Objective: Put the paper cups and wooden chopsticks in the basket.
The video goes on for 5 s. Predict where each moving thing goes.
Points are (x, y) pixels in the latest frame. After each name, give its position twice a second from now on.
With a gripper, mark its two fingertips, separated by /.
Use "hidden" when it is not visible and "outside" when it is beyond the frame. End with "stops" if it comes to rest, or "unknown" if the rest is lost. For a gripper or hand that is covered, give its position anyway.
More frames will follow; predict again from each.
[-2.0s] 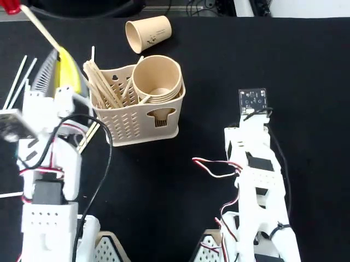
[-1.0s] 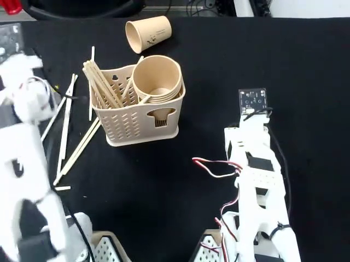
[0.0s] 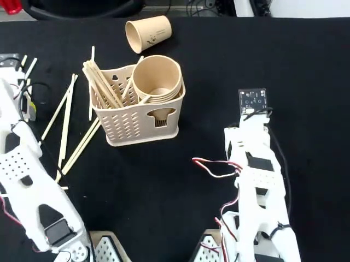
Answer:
wooden chopstick: (24, 120) (24, 120) (14, 118) (7, 113) (10, 94) (17, 88) (47, 50) (70, 57) (91, 80) (101, 90) (101, 90)
wooden chopstick: (26, 126) (25, 124) (15, 123) (8, 118) (12, 100) (20, 93) (51, 58) (74, 64) (97, 86) (108, 96) (108, 96)
left gripper: (19, 115)/(33, 111) (24, 111)/(30, 109) (12, 110)/(17, 109) (3, 106)/(8, 105) (6, 90)/(11, 88) (5, 62)/(8, 58) (33, 47)/(42, 41) (59, 47)/(68, 43) (45, 70)/(64, 63) (37, 87)/(59, 79) (44, 94)/(63, 89)

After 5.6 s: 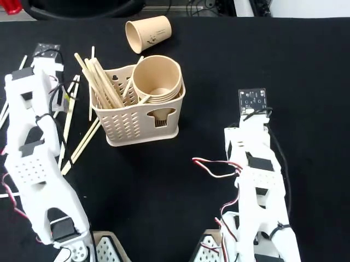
wooden chopstick: (56, 114) (56, 114) (56, 114) (40, 112) (42, 115) (44, 117) (31, 108) (18, 98) (26, 84) (65, 63) (94, 87)
left gripper: (52, 104)/(68, 102) (56, 102)/(67, 101) (60, 100)/(66, 100) (43, 102)/(48, 102) (40, 104)/(46, 104) (38, 106)/(44, 106) (24, 102)/(31, 98) (11, 97)/(18, 90) (17, 84)/(25, 77) (55, 58)/(62, 54) (68, 74)/(82, 67)

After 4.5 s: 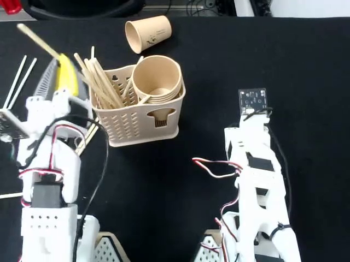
wooden chopstick: (101, 90) (101, 94) (102, 99) (102, 99) (102, 99) (102, 99) (103, 100) (104, 104) stops
wooden chopstick: (65, 63) (94, 87) (103, 104) (103, 104) (103, 104) (103, 104) (103, 105) (104, 110) stops
wooden chopstick: hidden hidden hidden (70, 117) (70, 117) (69, 116) (63, 111) (52, 87) (46, 68) (41, 51) (57, 56)
wooden chopstick: hidden hidden hidden (65, 135) (65, 135) (65, 135) (65, 130) (55, 107) (55, 89) (58, 71) (72, 73)
wooden chopstick: (78, 148) (78, 148) (78, 148) (78, 148) (78, 148) (79, 149) (83, 150) (97, 152) stops
left gripper: (55, 58)/(62, 54) (68, 74)/(82, 67) (44, 82)/(68, 73) (40, 85)/(61, 80) (52, 99)/(72, 95) (60, 105)/(73, 103) (61, 99)/(67, 98) (50, 78)/(57, 77) (42, 63)/(51, 60) (33, 50)/(47, 45) (34, 51)/(52, 46)

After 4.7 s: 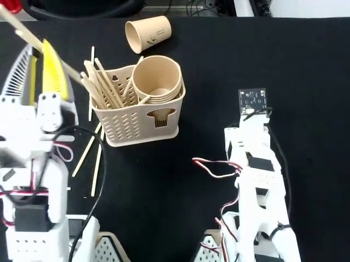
wooden chopstick: (104, 105) (104, 102) (104, 100) stops
wooden chopstick: (39, 45) (69, 63) (100, 81) (124, 96) stops
wooden chopstick: (59, 64) (80, 79) (101, 94) (118, 106) stops
wooden chopstick: (26, 194) (26, 194) (26, 194) (26, 194) (26, 194) (24, 198) (21, 205) (19, 210) stops
left gripper: (30, 44)/(45, 39) (37, 56)/(57, 50) (45, 68)/(68, 62) (44, 91)/(68, 83) (13, 160)/(19, 149) outside outside outside (0, 210)/(0, 195) (0, 211)/(4, 196) outside

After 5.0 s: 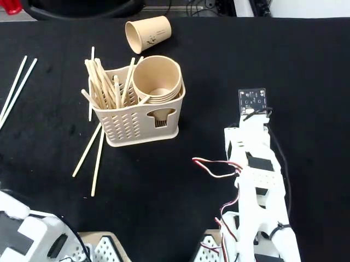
wooden chopstick: (19, 210) (19, 210) hidden hidden (4, 112) (23, 30) (72, 38) (94, 74) (98, 83) (102, 91) (105, 97)
left gripper: outside outside outside outside outside (0, 11)/(2, 5) (52, 20)/(59, 16) (73, 51)/(87, 45) (47, 67)/(62, 63) (21, 84)/(37, 81) (5, 100)/(20, 98)

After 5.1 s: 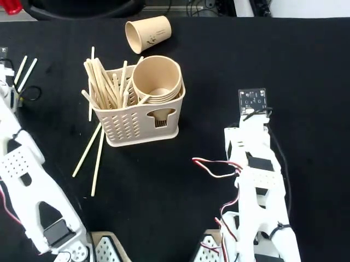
wooden chopstick: (11, 92) (11, 92) (13, 97) (10, 110) (7, 122) (5, 130) (8, 119) (9, 104) (16, 76) (54, 75) (72, 76)
wooden chopstick: (17, 94) (17, 94) (16, 97) (13, 109) (10, 121) (8, 128) (10, 117) (11, 101) (16, 71) (52, 68) (70, 69)
left gripper: (4, 103)/(20, 102) (3, 103)/(17, 103) (10, 105)/(16, 105) (9, 112)/(15, 112) (7, 125)/(15, 125) (9, 138)/(16, 137) (15, 132)/(22, 131) (20, 119)/(27, 117) (32, 85)/(41, 80) (69, 83)/(80, 78) (82, 86)/(91, 82)

